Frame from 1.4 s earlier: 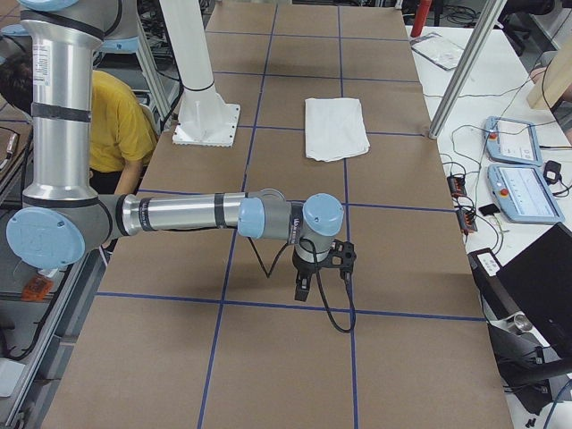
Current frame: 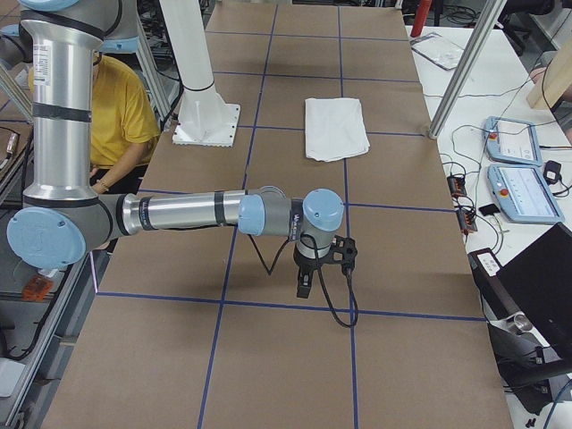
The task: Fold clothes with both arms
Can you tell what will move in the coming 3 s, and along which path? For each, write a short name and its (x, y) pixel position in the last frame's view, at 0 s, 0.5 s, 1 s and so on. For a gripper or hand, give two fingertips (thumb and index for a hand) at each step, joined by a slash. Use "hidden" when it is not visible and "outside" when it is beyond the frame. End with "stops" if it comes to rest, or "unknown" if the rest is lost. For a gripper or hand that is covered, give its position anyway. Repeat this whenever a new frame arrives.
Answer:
human hand: (88, 189)/(82, 197) (94, 181)/(88, 189) (100, 173)/(93, 181) (108, 167)/(101, 175) (118, 162)/(112, 170) (129, 156)/(123, 165) (131, 156)/(126, 165)
robot's right gripper: (304, 263)/(301, 293) (306, 262)/(304, 292) (311, 261)/(308, 290) (316, 262)/(312, 292) stops

